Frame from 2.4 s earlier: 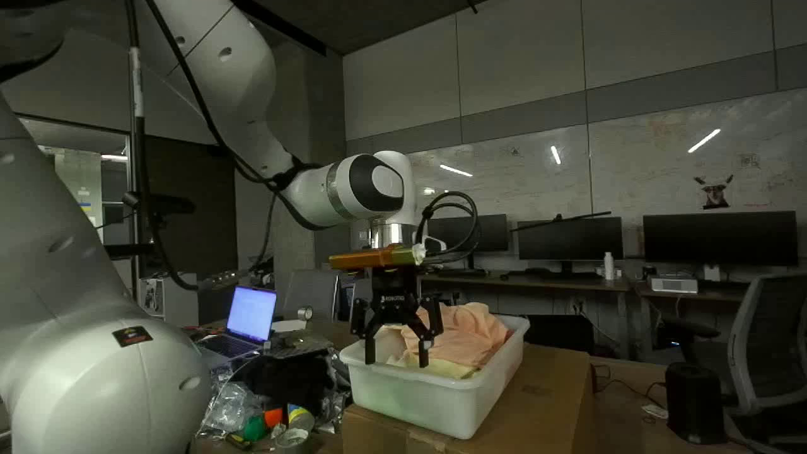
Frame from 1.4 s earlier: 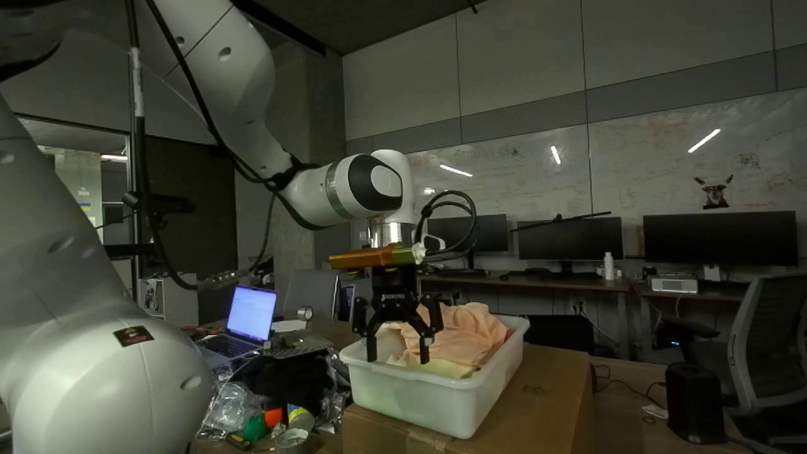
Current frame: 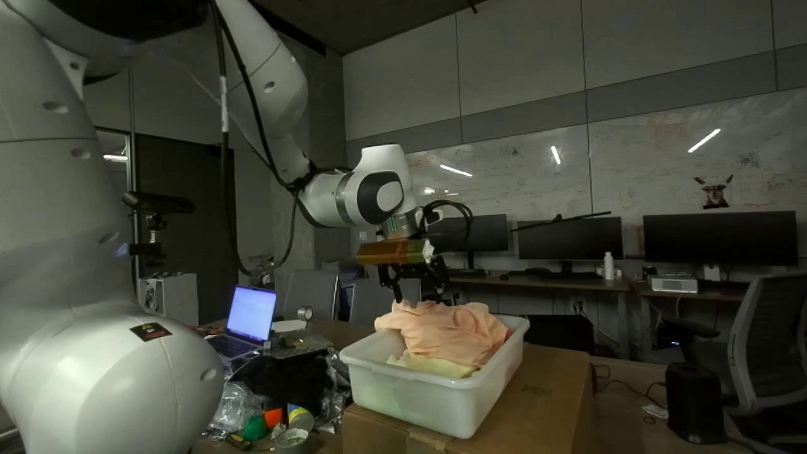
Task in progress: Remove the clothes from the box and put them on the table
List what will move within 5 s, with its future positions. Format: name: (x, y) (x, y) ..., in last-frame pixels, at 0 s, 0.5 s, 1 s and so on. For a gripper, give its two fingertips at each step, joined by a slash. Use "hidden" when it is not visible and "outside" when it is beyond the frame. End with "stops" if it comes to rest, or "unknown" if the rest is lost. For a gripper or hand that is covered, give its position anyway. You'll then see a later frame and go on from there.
peach cloth: (446, 334) (446, 334) (446, 334) (446, 334) (444, 329) (441, 323) (421, 304) (394, 289) (357, 279) (322, 301) (303, 394)
gripper: (437, 301)/(401, 301) (441, 312)/(406, 311) (443, 317)/(409, 315) (434, 320)/(420, 320) (428, 321)/(425, 321) (424, 298)/(421, 299) (407, 265)/(405, 266) (386, 246)/(384, 247) (350, 234)/(347, 235) (321, 250)/(319, 251) (319, 269)/(310, 274)

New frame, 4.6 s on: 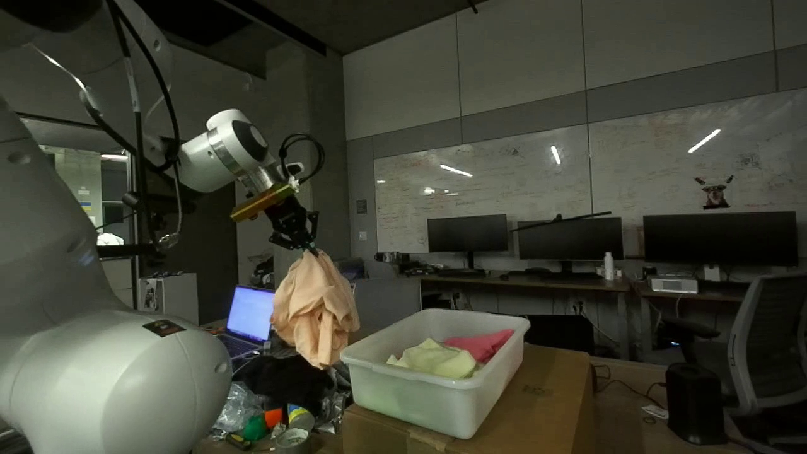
peach cloth: (315, 305) (302, 411) (309, 449) stops
gripper: (317, 255)/(315, 256) (324, 270)/(311, 277) (358, 260)/(328, 277) (374, 266)/(340, 278) (408, 294)/(372, 303) (438, 311)/(402, 314) (445, 331)/(410, 326) (448, 354)/(414, 346) (453, 368)/(418, 360) (459, 378)/(429, 370) (449, 379)/(440, 377)

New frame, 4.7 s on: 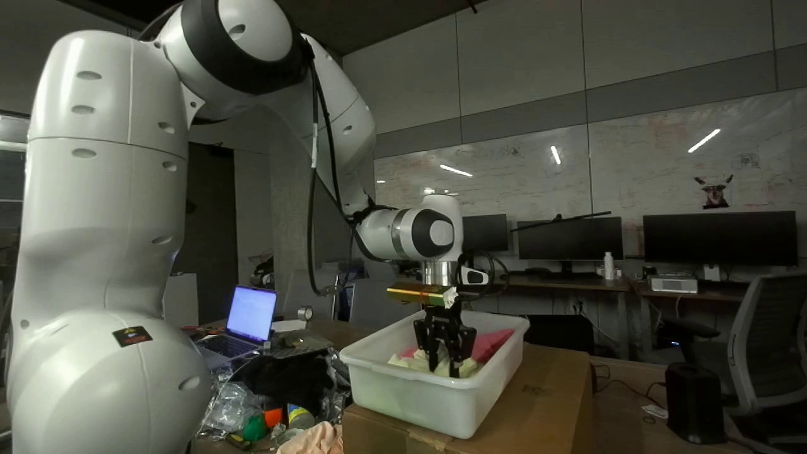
yellow cloth: (436, 364) (438, 359) (440, 354) (440, 344) (432, 320) (416, 303) (386, 305) (351, 314) (343, 326) (340, 379) (338, 431)
gripper: (455, 379)/(435, 374) (446, 378)/(443, 378) (450, 365)/(447, 365) (452, 321)/(448, 321) (437, 269)/(434, 270) (423, 243)/(419, 244) (379, 253)/(376, 254) (326, 268)/(323, 270) (317, 282)/(314, 283) (325, 291)/(321, 293) (352, 285)/(333, 296)

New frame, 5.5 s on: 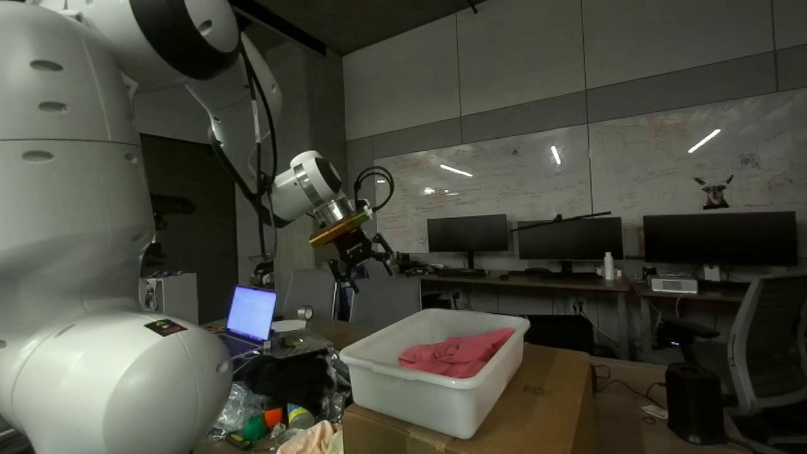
gripper: (388, 274)/(358, 291) (434, 272)/(401, 288) (459, 286)/(423, 298) (467, 311)/(429, 313) (470, 331)/(433, 327) (474, 345)/(437, 341) (478, 362)/(441, 353) (479, 372)/(441, 361) (478, 375)/(443, 365) (471, 375)/(456, 372) (464, 372)/(457, 371)

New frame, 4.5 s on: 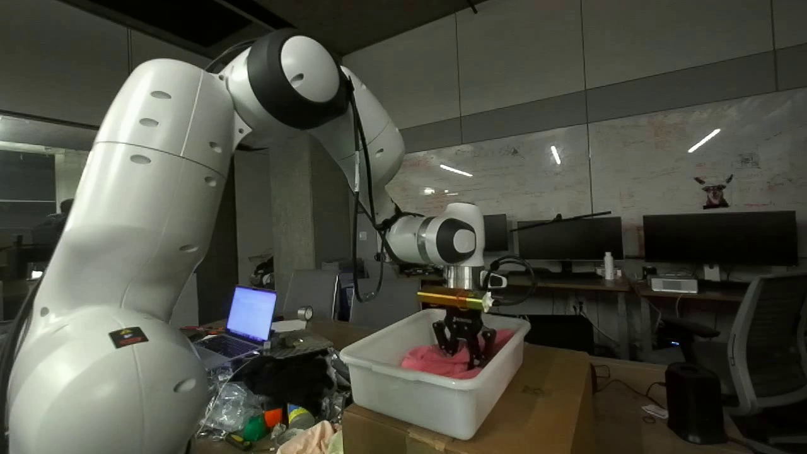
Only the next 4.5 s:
pink cloth: (458, 358) (451, 345) (444, 331) (423, 308) (390, 290) (349, 300) (337, 344) (326, 392) (315, 439) (315, 439)
gripper: (472, 375)/(456, 372) (464, 373)/(457, 371) (463, 325)/(456, 326) (441, 272)/(434, 274) (399, 260)/(393, 262) (358, 272)/(352, 274) (359, 277)/(338, 286) (378, 278)/(344, 294) (393, 283)/(355, 300) (399, 289)/(360, 301)

